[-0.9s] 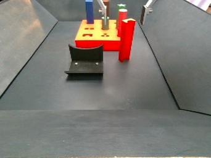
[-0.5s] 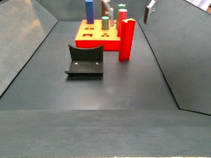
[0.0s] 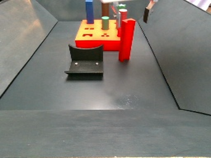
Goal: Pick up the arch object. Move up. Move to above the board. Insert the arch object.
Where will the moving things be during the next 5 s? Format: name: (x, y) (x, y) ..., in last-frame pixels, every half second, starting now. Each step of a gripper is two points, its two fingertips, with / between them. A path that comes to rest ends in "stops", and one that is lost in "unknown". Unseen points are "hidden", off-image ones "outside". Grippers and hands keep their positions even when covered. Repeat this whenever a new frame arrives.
red arch peg: (127, 40) (127, 40) (128, 40) (131, 40) (132, 35) (131, 25) (128, 14) (124, 2) (121, 2) hidden hidden
gripper: (120, 26)/(143, 23) (118, 38)/(138, 33) (124, 35)/(132, 33) (126, 36)/(134, 33) (128, 35)/(136, 33) (130, 21)/(138, 19) (120, 3)/(131, 1) outside outside outside outside

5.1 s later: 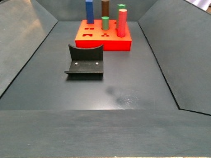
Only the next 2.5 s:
red arch peg: hidden hidden (102, 3) (94, 5) (88, 9) (84, 13)
gripper: outside outside outside outside (81, 2)/(91, 2) (79, 7)/(89, 7)

